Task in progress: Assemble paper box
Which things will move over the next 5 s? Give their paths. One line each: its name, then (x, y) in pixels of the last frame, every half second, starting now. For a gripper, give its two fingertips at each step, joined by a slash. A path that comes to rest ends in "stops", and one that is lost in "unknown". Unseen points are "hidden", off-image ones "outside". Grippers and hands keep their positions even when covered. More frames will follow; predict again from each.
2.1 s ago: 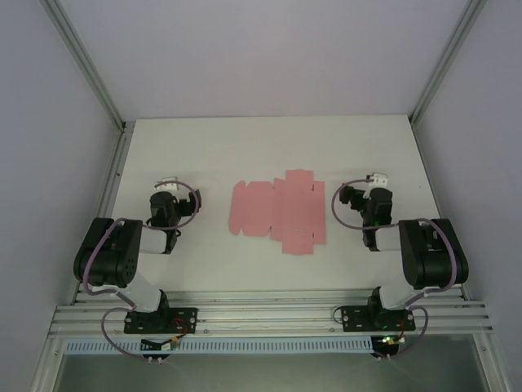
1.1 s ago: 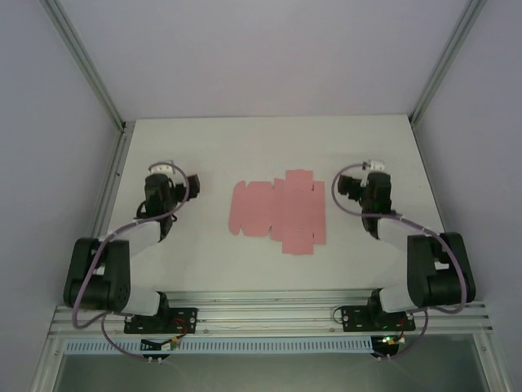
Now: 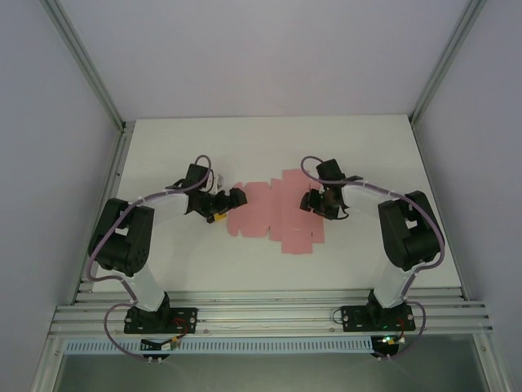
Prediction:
pink paper box blank: (278, 210) (280, 208) (277, 203) (280, 200) (287, 186) (287, 185) (281, 187) (283, 197) (284, 218) (284, 227) (278, 226)
robot's left gripper: (227, 213)/(246, 204) (235, 213)/(250, 203) (238, 198)/(249, 192) (246, 199)/(246, 199) (249, 192)/(250, 192) (247, 192)/(247, 192) (237, 195)/(237, 195) (186, 187)/(212, 183) (199, 188)/(224, 190) (219, 183)/(240, 187) (241, 183)/(248, 190)
robot's right gripper: (304, 206)/(318, 211) (303, 205)/(317, 210) (301, 203)/(314, 208) (305, 206)/(320, 211) (321, 207)/(333, 213) (321, 193)/(325, 194) (325, 193)/(325, 193) (313, 194)/(313, 194) (306, 195)/(306, 195) (288, 189)/(288, 189) (283, 182)/(283, 182)

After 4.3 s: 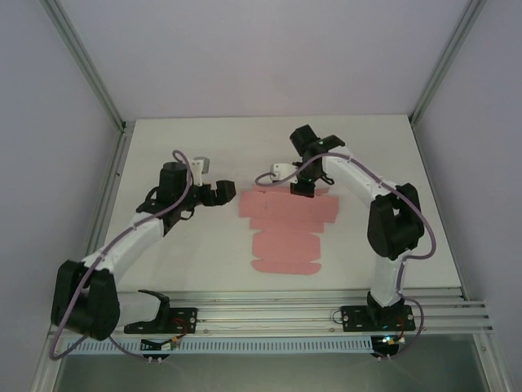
pink paper box blank: (287, 226) (279, 228) (277, 222) (275, 225) (271, 222) (267, 218) (263, 214) (258, 209) (256, 204) (252, 204) (249, 205)
robot's left gripper: (210, 184)/(233, 186) (235, 179)/(245, 186) (243, 185)/(247, 189) (243, 182)/(249, 188) (249, 185)/(249, 185) (255, 180)/(255, 180) (259, 177)/(259, 177) (257, 173)/(266, 175) (187, 167)/(215, 170) (208, 186)/(221, 189) (210, 180)/(221, 183)
robot's right gripper: (293, 189)/(293, 189) (285, 188)/(285, 188) (284, 185)/(284, 185) (283, 188)/(283, 188) (283, 186)/(283, 186) (284, 183)/(284, 183) (277, 186)/(277, 186) (275, 183)/(275, 183) (282, 177)/(282, 177) (278, 180)/(278, 180) (278, 184)/(278, 184)

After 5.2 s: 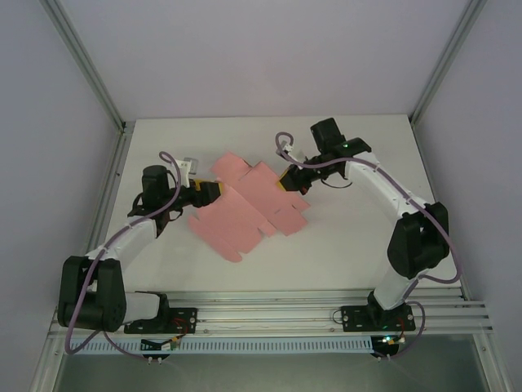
pink paper box blank: (248, 206) (250, 204) (254, 206) (258, 208) (263, 210) (253, 203) (252, 207) (255, 210) (253, 209) (255, 208) (257, 211)
robot's left gripper: (211, 181)/(222, 184) (219, 183)/(219, 183) (230, 195)/(230, 195) (230, 200)/(231, 200) (231, 199)/(231, 199) (212, 186)/(212, 186) (212, 177)/(221, 182) (225, 182)/(228, 186) (223, 186)/(228, 190) (225, 189)/(225, 189) (231, 191)/(231, 191)
robot's right gripper: (279, 183)/(279, 183) (280, 182)/(280, 182) (285, 189)/(285, 189) (289, 187)/(289, 187) (287, 182)/(287, 182) (283, 184)/(283, 184) (284, 185)/(284, 185) (285, 187)/(285, 187) (286, 187)/(286, 187) (287, 183)/(287, 183) (286, 181)/(286, 181)

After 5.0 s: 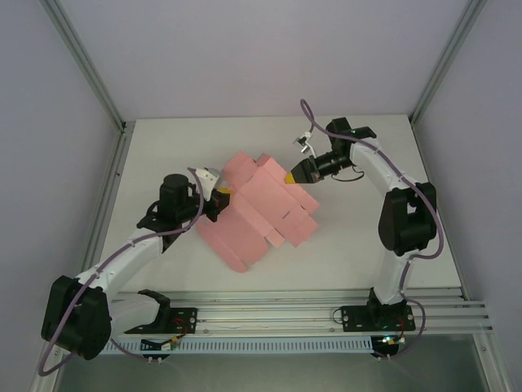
pink paper box blank: (257, 211) (263, 226) (273, 231) (277, 224) (278, 218) (273, 215) (270, 208) (272, 212) (274, 213) (275, 216) (274, 220)
robot's left gripper: (232, 191)/(232, 191) (249, 208)/(249, 208) (266, 215)/(266, 215) (255, 194)/(270, 211) (177, 182)/(209, 181) (165, 191)/(194, 183) (183, 192)/(209, 186) (208, 189)/(225, 188) (234, 200)/(245, 202) (239, 208)/(249, 211) (240, 210)/(251, 215)
robot's right gripper: (286, 182)/(286, 182) (282, 195)/(282, 195) (286, 200)/(286, 200) (291, 191)/(291, 191) (282, 184)/(282, 184) (276, 174)/(276, 174) (271, 177)/(271, 177) (270, 182)/(270, 182) (271, 184)/(271, 184) (272, 192)/(272, 192) (272, 198)/(272, 198)

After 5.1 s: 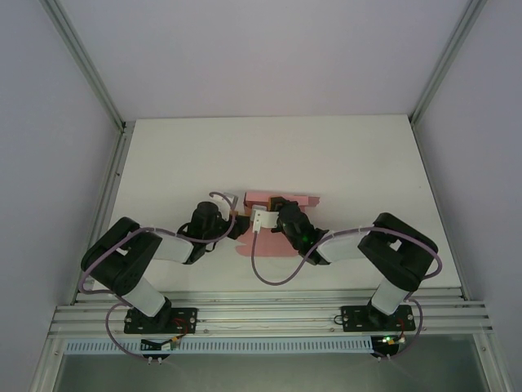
robot's left gripper: (239, 211)/(249, 216) (246, 208)/(253, 212) (233, 199)/(245, 204) (224, 201)/(244, 208) (219, 193)/(239, 197) (238, 204)/(243, 206) (239, 204)/(239, 204) (240, 205)/(240, 205) (237, 203)/(243, 206) (193, 186)/(221, 186) (204, 198)/(227, 198)
robot's right gripper: (272, 198)/(272, 198) (272, 198)/(272, 198) (274, 197)/(274, 197) (274, 195)/(274, 195) (275, 195)/(275, 195) (275, 193)/(275, 193) (287, 196)/(288, 192) (299, 190)/(300, 188) (298, 190)/(298, 190) (297, 196)/(297, 196) (296, 197)/(296, 197)

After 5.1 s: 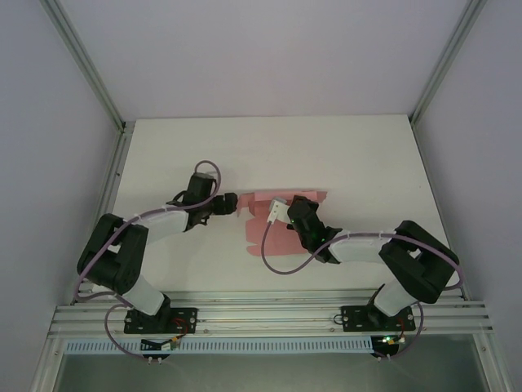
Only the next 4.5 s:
pink paper box blank: (282, 220) (283, 217) (283, 216) (283, 215) (284, 212) (286, 208) (289, 203) (283, 199) (277, 201) (276, 211)
robot's left gripper: (213, 199)/(234, 199) (246, 203)/(257, 208) (252, 205)/(262, 210) (254, 204)/(261, 207) (255, 199)/(260, 201) (256, 198)/(256, 198) (251, 191)/(251, 191) (255, 195)/(255, 195) (235, 185)/(258, 188) (186, 185)/(212, 177)

